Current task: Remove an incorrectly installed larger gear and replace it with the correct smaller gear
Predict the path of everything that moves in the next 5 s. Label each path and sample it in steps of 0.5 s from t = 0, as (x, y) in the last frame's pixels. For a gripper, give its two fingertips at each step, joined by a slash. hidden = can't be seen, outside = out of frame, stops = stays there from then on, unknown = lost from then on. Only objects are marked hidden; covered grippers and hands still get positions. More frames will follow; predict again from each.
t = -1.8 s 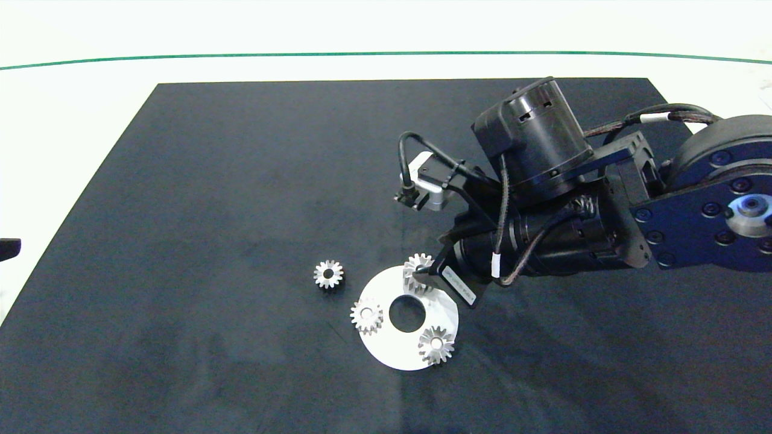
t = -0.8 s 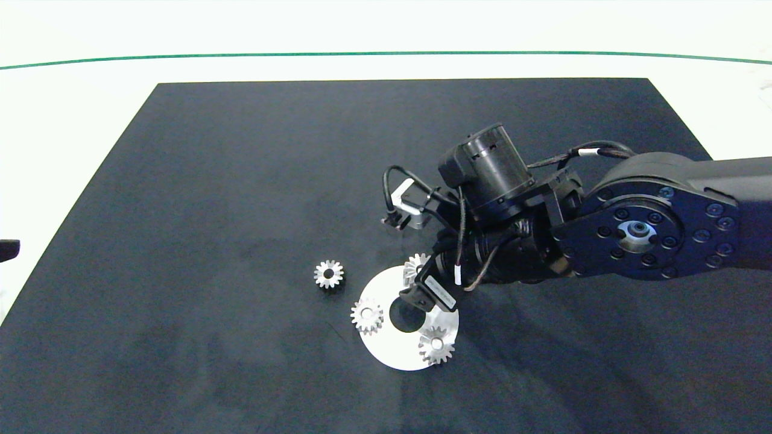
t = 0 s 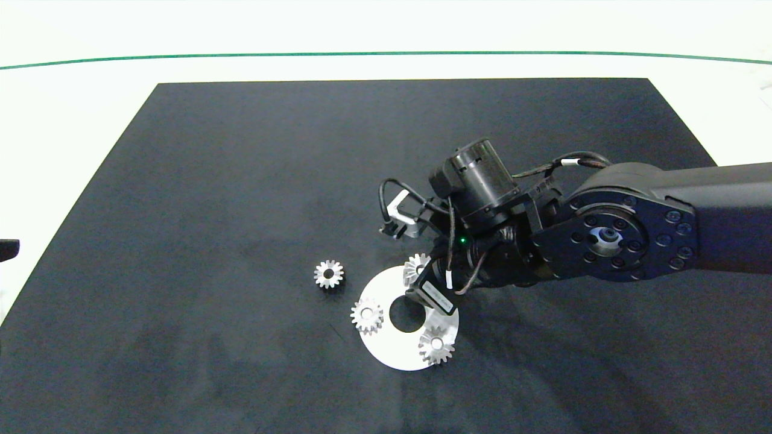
larger silver gear: (419, 271) (419, 271) (419, 271) (420, 271) (431, 268) (458, 260) (485, 253) (512, 261) (532, 277) (531, 282) (531, 286)
robot's left gripper: outside/(9, 248) outside/(9, 249) outside/(9, 249) outside/(8, 248) outside/(4, 248) outside/(3, 248) outside/(2, 247) outside outside outside outside/(58, 216)
robot's right gripper: (412, 286)/(436, 252) (417, 288)/(436, 261) (419, 285)/(432, 266) (422, 282)/(430, 270) (426, 280)/(435, 268) (420, 271)/(429, 258) (468, 258)/(477, 246) (521, 276)/(532, 266) (513, 307)/(561, 265) (528, 298)/(582, 255) (642, 218)/(711, 162)

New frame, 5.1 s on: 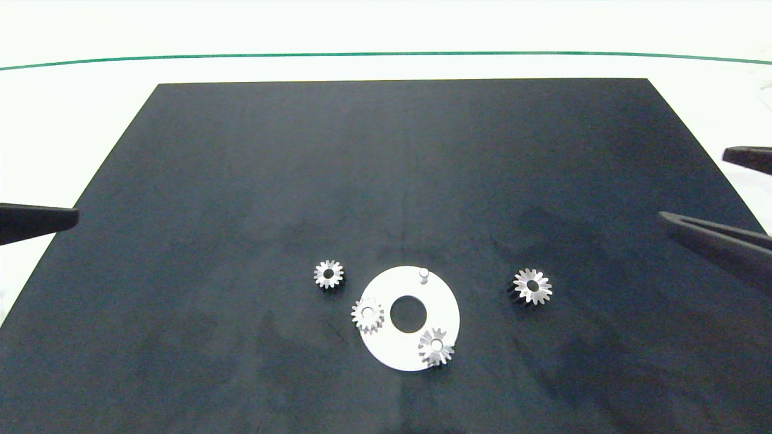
robot's left gripper: outside/(78, 221) (181, 225)/(251, 262) (246, 224)/(310, 263) (256, 235)/(320, 266) (271, 242)/(332, 273) (280, 244)/(339, 275) (298, 247)/(356, 277) (300, 256)/(356, 286) (311, 263)/(357, 289) (317, 266)/(354, 287) (322, 270)/(350, 287)
robot's right gripper: (668, 212)/(735, 151) outside outside outside outside outside outside outside outside outside outside

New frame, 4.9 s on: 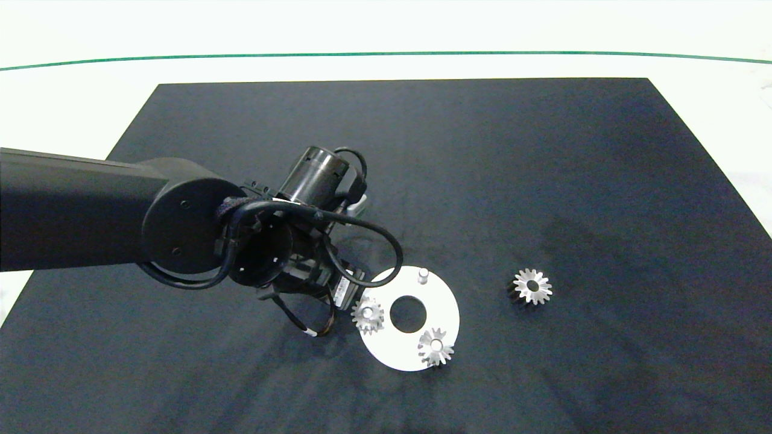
robot's left gripper: (321, 270)/(351, 287) (325, 274)/(346, 286) (326, 272)/(342, 281) (330, 255)/(347, 266) (374, 271)/(392, 287) (405, 265)/(423, 281) (426, 266)/(442, 282) (430, 268)/(446, 284) (423, 261)/(438, 276) (412, 260)/(427, 274) (413, 264)/(428, 279)
robot's right gripper: outside outside outside outside outside outside (771, 247)/outside outside outside stops

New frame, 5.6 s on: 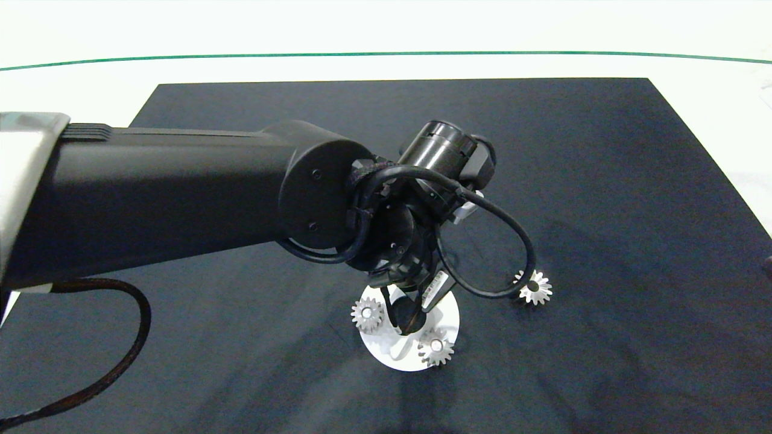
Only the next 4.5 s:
robot's left gripper: (411, 263)/(425, 277) (412, 262)/(427, 277) (413, 261)/(427, 275) (414, 258)/(429, 272) (412, 260)/(427, 274) (413, 260)/(428, 275) (419, 258)/(434, 273) (422, 265)/(437, 280) (402, 248)/(452, 300) (402, 247)/(452, 299)
robot's right gripper: (771, 254)/outside outside outside outside outside outside outside outside outside outside

